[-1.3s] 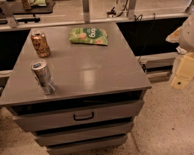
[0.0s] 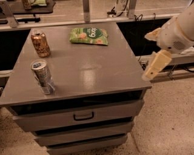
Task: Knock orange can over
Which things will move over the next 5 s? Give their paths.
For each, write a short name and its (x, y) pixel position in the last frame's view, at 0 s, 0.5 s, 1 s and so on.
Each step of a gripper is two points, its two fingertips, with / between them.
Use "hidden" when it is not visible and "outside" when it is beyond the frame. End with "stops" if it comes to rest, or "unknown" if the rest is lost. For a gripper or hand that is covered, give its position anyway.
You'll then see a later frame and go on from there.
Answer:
orange can: (41, 44) (41, 44) (41, 44) (41, 44) (41, 44) (41, 44) (41, 44) (41, 44) (40, 44) (39, 45) (37, 46)
robot gripper: (145, 78)/(145, 37) (121, 72)/(123, 36) (112, 69)/(115, 35) (105, 66)/(108, 33) (87, 59)/(92, 29) (73, 55)/(79, 27) (61, 49)/(68, 25) (50, 50)/(58, 26) (42, 50)/(49, 29) (36, 49)/(42, 32) (30, 48)/(35, 36)

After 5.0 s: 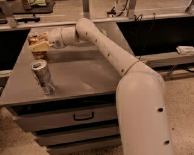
orange can: (37, 46) (48, 45) (64, 45) (74, 45) (83, 45) (85, 46) (85, 48) (83, 50) (79, 52) stops
robot gripper: (30, 48)/(35, 36) (42, 48)/(47, 36) (58, 47)/(62, 35) (69, 49)/(71, 37) (79, 50)/(79, 38) (81, 51)/(81, 39) (80, 54)/(79, 41) (78, 58)/(76, 44) (80, 62)/(73, 43) (86, 61)/(81, 37) (93, 59)/(90, 31)

